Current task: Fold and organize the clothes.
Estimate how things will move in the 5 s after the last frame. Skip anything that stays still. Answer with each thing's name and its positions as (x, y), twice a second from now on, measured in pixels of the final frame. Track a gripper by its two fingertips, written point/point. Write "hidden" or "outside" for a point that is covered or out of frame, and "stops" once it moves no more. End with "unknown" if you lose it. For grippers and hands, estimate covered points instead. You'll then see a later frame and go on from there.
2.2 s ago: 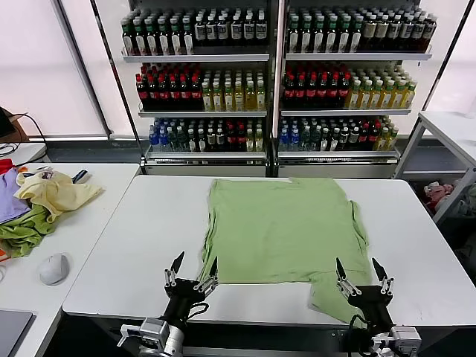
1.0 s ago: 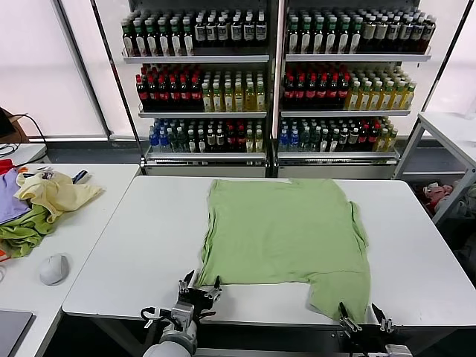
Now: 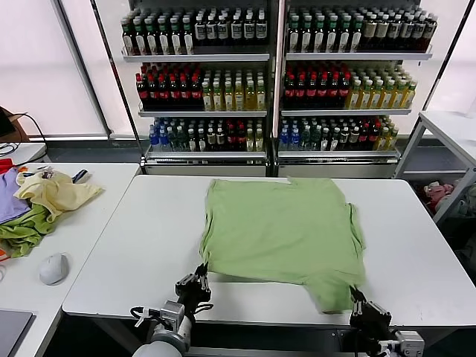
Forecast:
light green shirt: (285, 235) (284, 225) (283, 214) (282, 215) (281, 215) (281, 215) (281, 215) (280, 218) (279, 226) (276, 240) (274, 257)
robot's left gripper: (206, 261)/(208, 262) (205, 242)/(207, 242) (213, 230)/(214, 231) (214, 222)/(218, 224) (202, 219)/(222, 225) (199, 221)/(225, 228) (206, 230)/(221, 233) (213, 241)/(215, 241) (209, 252)/(210, 253) (198, 270)/(200, 271) (196, 289)/(201, 291)
robot's right gripper: (354, 273)/(351, 273) (361, 241)/(358, 241) (367, 224)/(365, 224) (361, 225)/(358, 225) (367, 231)/(349, 233) (375, 242)/(345, 242) (362, 248)/(344, 248) (354, 248)/(351, 248) (355, 257)/(353, 257) (362, 277)/(359, 277) (365, 285)/(351, 287)

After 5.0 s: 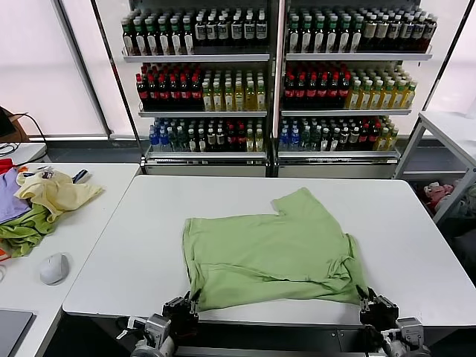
robot's left gripper: (196, 289)/(201, 291) (172, 268)/(195, 275) (172, 234)/(201, 238) (184, 218)/(210, 220) (187, 217)/(212, 218) (189, 222)/(212, 223) (199, 227)/(208, 227) (204, 227)/(206, 227) (198, 216)/(200, 216) (192, 214)/(194, 214) (196, 230)/(198, 230)
robot's right gripper: (365, 285)/(351, 287) (377, 252)/(344, 257) (354, 214)/(325, 217) (334, 194)/(308, 195) (329, 187)/(306, 187) (325, 197)/(303, 197) (312, 204)/(303, 204) (306, 205)/(304, 205) (313, 194)/(311, 194) (328, 202)/(326, 202) (345, 219)/(343, 219)

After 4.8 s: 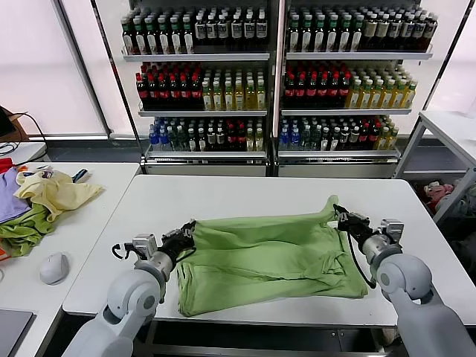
light green shirt: (271, 260) (273, 269) (274, 272) (274, 273) (273, 273) (260, 268) (241, 264) (236, 260) (234, 257) (245, 258) (248, 260)
robot's left gripper: (194, 223)/(196, 223) (197, 248)/(199, 248) (189, 264)/(201, 266) (166, 266)/(195, 265) (175, 278)/(198, 276) (175, 269)/(181, 268) (131, 240)/(134, 240) (155, 220)/(158, 219) (217, 218)/(219, 217) (260, 222)/(263, 221) (253, 221)/(270, 216)
robot's right gripper: (339, 211)/(337, 211) (347, 227)/(345, 227) (346, 235)/(335, 235) (348, 236)/(320, 239) (348, 233)/(319, 237) (350, 227)/(320, 231) (351, 223)/(321, 226) (351, 223)/(321, 227) (350, 224)/(320, 228) (348, 225)/(319, 228) (346, 226)/(317, 229)

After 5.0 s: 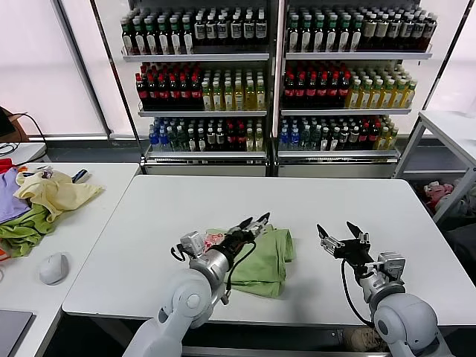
light green shirt: (248, 260) (248, 260) (248, 260) (244, 259) (224, 252) (179, 238) (151, 230) (192, 242) (217, 247) (222, 250) (224, 250)
robot's left gripper: (253, 221)/(270, 216) (192, 233)/(219, 231) (196, 249)/(222, 252) (206, 253)/(216, 255) (199, 246)/(201, 246) (147, 213)/(149, 212) (152, 199)/(154, 198) (228, 225)/(230, 225) (259, 233)/(272, 236) (217, 231)/(246, 234) (166, 239)/(196, 238)
robot's right gripper: (346, 226)/(317, 229) (345, 226)/(315, 229) (346, 225)/(316, 228) (346, 224)/(316, 227) (346, 224)/(317, 227) (346, 220)/(317, 222) (347, 219)/(317, 222) (349, 219)/(319, 221) (345, 219)/(316, 221) (311, 230)/(283, 233) (272, 244)/(249, 247)

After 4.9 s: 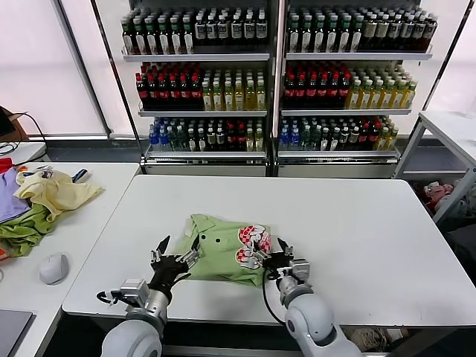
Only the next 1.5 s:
light green shirt: (224, 251) (224, 249) (266, 233) (271, 232)
robot's left gripper: (171, 237)/(201, 236) (159, 244)/(190, 242) (158, 248)/(190, 246) (164, 251)/(195, 250)
robot's right gripper: (278, 242)/(252, 245) (266, 242)/(255, 244) (297, 215)/(294, 216) (335, 213)/(315, 216)

